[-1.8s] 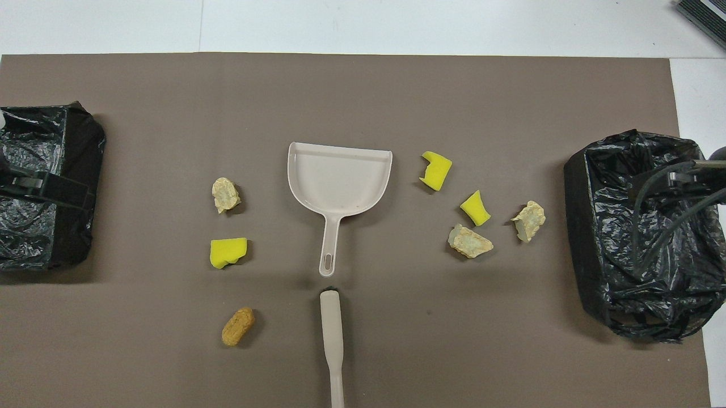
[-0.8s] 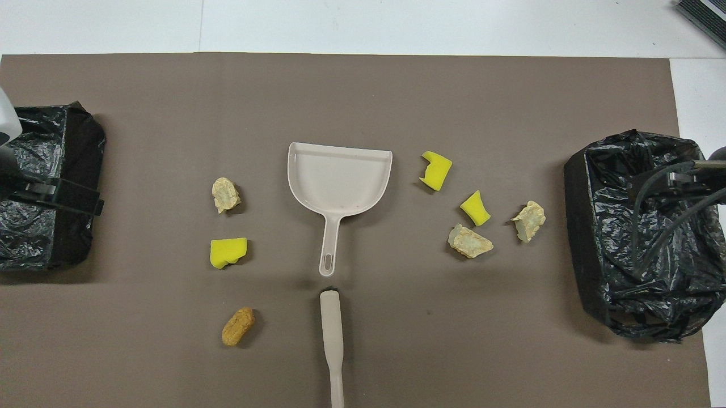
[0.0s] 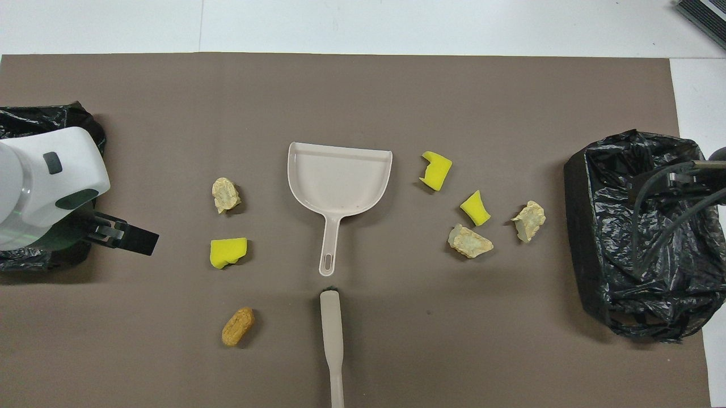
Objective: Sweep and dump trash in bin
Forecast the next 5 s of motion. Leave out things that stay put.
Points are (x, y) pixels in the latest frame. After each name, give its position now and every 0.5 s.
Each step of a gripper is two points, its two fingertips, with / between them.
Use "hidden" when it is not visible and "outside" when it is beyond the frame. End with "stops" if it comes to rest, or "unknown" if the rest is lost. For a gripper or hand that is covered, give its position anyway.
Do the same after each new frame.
beige hand brush: (334, 349) (334, 349) (334, 349) (334, 349) (334, 349) (330, 349) (304, 334) (245, 279) (196, 193) (191, 174) (186, 174)
robot's left gripper: (148, 241)/(87, 224) (183, 270)/(125, 252) (264, 311)/(210, 295) (313, 345)/(262, 336) (358, 389)/(313, 385) (347, 390)/(326, 389) (317, 380)/(304, 380) (249, 308)/(235, 308) (190, 222)/(177, 220) (167, 194)/(157, 187) (154, 194)/(148, 184)
robot's right gripper: (693, 201)/(633, 197) (693, 201)/(633, 197) (690, 202)/(630, 198) (646, 199)/(589, 200) (537, 201)/(486, 204) (444, 223)/(396, 219) (413, 226)/(367, 217) (391, 235)/(346, 224) (347, 248)/(306, 236) (338, 242)/(314, 237) (341, 241)/(326, 241)

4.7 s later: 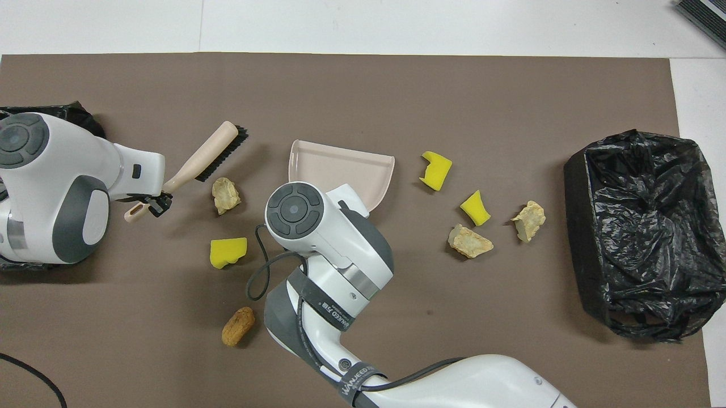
beige dustpan: (338, 190) (343, 183) (344, 197) (354, 230) (356, 250) (356, 264) (356, 264) (356, 264) (354, 266) (350, 271) (348, 272)
beige hand brush: (191, 170) (183, 177) (188, 209) (177, 240) (188, 264) (213, 285) (277, 298) (284, 327) (244, 348) (225, 354) (230, 338)
beige crumpled scrap: (226, 195) (226, 195) (230, 221) (234, 234) (235, 237) (245, 237) (317, 240) (352, 241) (349, 243) (344, 247) (343, 248)
yellow sponge block: (228, 252) (228, 252) (229, 255) (235, 265) (237, 267) (246, 268) (308, 268) (337, 270) (335, 273) (330, 278) (329, 280)
orange-brown nugget: (237, 326) (237, 326) (237, 326) (237, 326) (237, 326) (237, 326) hidden hidden hidden hidden (262, 305)
robot's left gripper: (164, 195)/(157, 186) (146, 191)/(142, 181) (152, 228)/(148, 217) (158, 265)/(149, 256) (155, 306)/(142, 303) (218, 308)/(206, 310) (296, 317)/(284, 318) (298, 351)/(285, 354) (248, 379)/(235, 387) (234, 382)/(222, 390) (249, 357)/(237, 364)
robot's right gripper: (332, 243)/(319, 240) (364, 229)/(349, 234) (400, 219)/(390, 230) (413, 220)/(412, 235) (415, 235)/(416, 249) (410, 245)/(412, 259) (411, 246)/(413, 260) (411, 245)/(413, 260) (411, 245)/(413, 260) (402, 252)/(405, 266) (402, 251)/(405, 266)

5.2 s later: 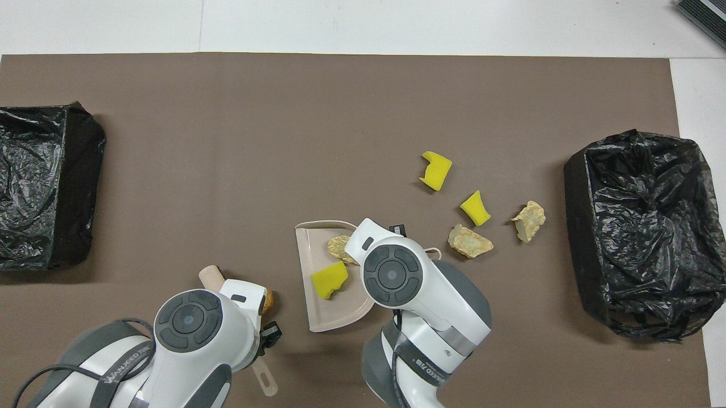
beige dustpan: (348, 272) (349, 271) (355, 267) (361, 259) (362, 239) (391, 218) (463, 194) (569, 199) (682, 220) (706, 217) (721, 222)
beige hand brush: (236, 326) (289, 300) (311, 290) (290, 298) (307, 329) (318, 340) (333, 357) (340, 365) (341, 365) (346, 363) (346, 363)
beige crumpled scrap: (343, 248) (344, 247) (352, 243) (363, 236) (366, 217) (396, 194) (468, 169) (575, 173) (689, 191) (691, 189) (615, 183)
yellow sponge block: (329, 280) (336, 278) (351, 271) (357, 267) (358, 250) (388, 229) (460, 205) (569, 210) (685, 229) (697, 223) (638, 222)
orange-brown nugget: (262, 305) (307, 261) (326, 243) (330, 242) (328, 226) (357, 205) (428, 179) (536, 183) (649, 200) (661, 194) (605, 208)
robot's left gripper: (258, 348)/(247, 355) (309, 322)/(297, 328) (339, 312)/(327, 316) (297, 323)/(283, 326) (311, 362)/(298, 364) (330, 374)/(317, 376) (348, 401)/(335, 402) (349, 407)/outside (350, 406)/(334, 407) (349, 390)/(303, 393) (295, 318)/(242, 314)
robot's right gripper: (403, 251)/(405, 266) (403, 251)/(406, 265) (407, 249)/(409, 263) (417, 244)/(419, 258) (417, 231)/(418, 246) (452, 201)/(454, 216) (525, 179)/(527, 195) (645, 169)/(648, 185) outside outside outside

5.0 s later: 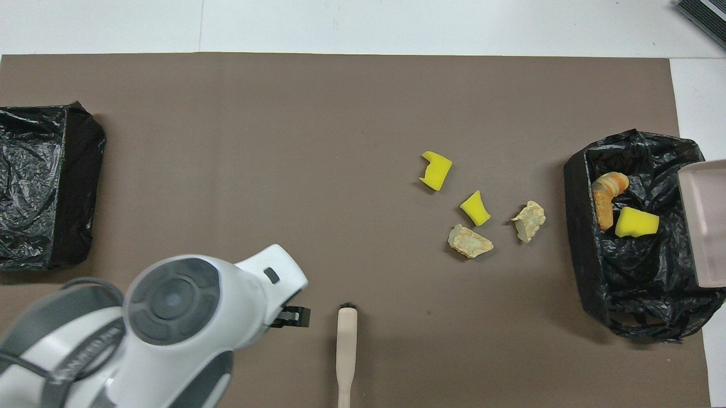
beige dustpan: (721, 222) (672, 202) (585, 170) (492, 160) (410, 163) (360, 169) (352, 172) stops
robot's left gripper: (293, 316)/(240, 312) (193, 247)/(134, 238) (173, 227)/(114, 219) (172, 227)/(113, 218) (167, 226)/(107, 218) (165, 227)/(106, 219) (124, 202)/(58, 195) (113, 196)/(47, 189) (110, 209)/(45, 201) (106, 209)/(42, 199) (104, 209)/(39, 198)
robot's right gripper: outside outside (661, 199)/(650, 213) (533, 207)/(518, 214) (425, 213)/(410, 214) (360, 215)/(346, 215) (362, 212)/(338, 211) (376, 243)/(328, 242) (369, 328)/(322, 323) (366, 395)/(320, 390) outside

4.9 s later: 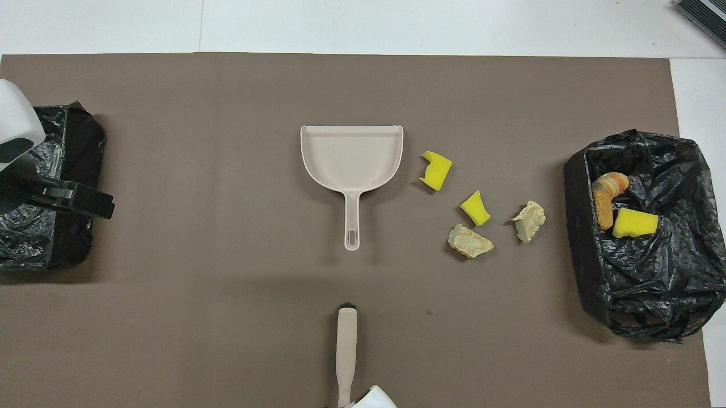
beige dustpan: (352, 172) (352, 172) (352, 172) (352, 172) (352, 172) (352, 172) (352, 172) (344, 171) (325, 186) (318, 225) (333, 250)
beige hand brush: (346, 363) (362, 350) (389, 329) (464, 294) (536, 258) (549, 245) (520, 250) (497, 250) (496, 242) (484, 248) (460, 253)
small yellow sponge wedge: (475, 209) (475, 209) (475, 209) (475, 209) (475, 209) (475, 209) (469, 209) (458, 209) (450, 209) (446, 209) (434, 211)
pale stone-like chunk: (470, 241) (470, 241) (470, 241) (470, 241) (470, 241) (470, 241) (462, 242) (448, 245) (440, 247) (437, 247) (426, 247)
beige crumpled scrap: (529, 220) (529, 220) (529, 220) (529, 220) (529, 220) (525, 223) (500, 230) (472, 236) (465, 237) (460, 238) (448, 241)
robot's left gripper: (105, 209)/(40, 198) (103, 209)/(38, 198) (100, 207)/(34, 197) (142, 194)/(80, 180) (282, 196)/(231, 190) (355, 209)/(311, 204) (369, 214)/(331, 210) (352, 209)/(338, 208) (296, 221)/(282, 214) (266, 263)/(258, 250) (273, 277)/(267, 263)
robot's right gripper: outside outside (368, 379)/(355, 377) (465, 340)/(452, 339) (560, 291)/(547, 290) (556, 277)/(543, 278) (531, 280)/(519, 282) (506, 284)/(494, 286) (518, 275)/(505, 277) (504, 281)/(492, 283) (480, 285)/(468, 286)

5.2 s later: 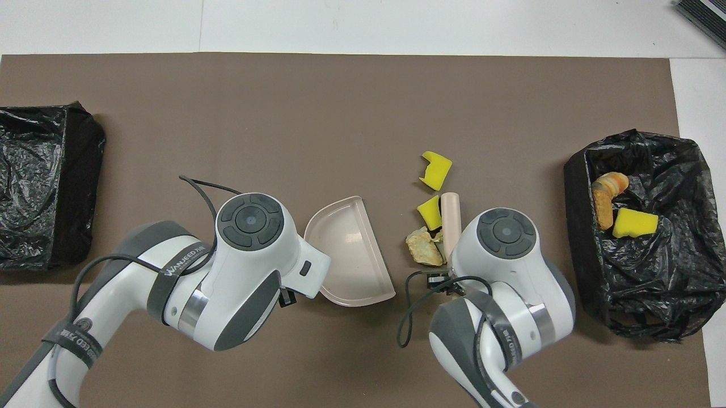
beige dustpan: (338, 257) (344, 263) (333, 240) (326, 214) (333, 205) (337, 209) (334, 212) (327, 207) (267, 193) (178, 177) (245, 197)
beige hand brush: (453, 255) (394, 271) (420, 252) (460, 217) (458, 200) (403, 221) (401, 230) (424, 226) (417, 236) (394, 255) (383, 265)
notched yellow-green sponge piece: (436, 170) (436, 170) (436, 170) (436, 170) (421, 178) (378, 208) (369, 222) (368, 219) (354, 220) (336, 226) (336, 226)
small yellow sponge wedge: (430, 212) (358, 229) (338, 209) (327, 185) (335, 177) (337, 185) (335, 189) (330, 183) (269, 168) (178, 152) (242, 175)
pale stone-like chunk: (423, 247) (366, 270) (340, 252) (325, 229) (331, 220) (330, 229) (326, 232) (318, 226) (257, 214) (167, 201) (234, 217)
beige crumpled scrap: (445, 241) (382, 259) (363, 242) (352, 219) (359, 212) (352, 224) (351, 229) (346, 224) (287, 211) (199, 196) (264, 214)
robot's left gripper: (283, 280)/(278, 265) (292, 288)/(288, 273) (287, 273)/(283, 258) (270, 241)/(264, 228) (280, 225)/(276, 212) (283, 230)/(279, 217) (279, 232)/(276, 217) (275, 224)/(273, 210) (217, 208)/(215, 193) (102, 200)/(100, 184) (174, 211)/(173, 197)
robot's right gripper: (461, 289)/(449, 289) (403, 310)/(391, 310) (412, 315)/(400, 317) (480, 254)/(467, 257) (491, 220)/(480, 224) (415, 254)/(405, 259) (419, 267)/(409, 272) (444, 257)/(434, 260) (459, 257)/(447, 259) (409, 296)/(396, 298) (398, 306)/(385, 308)

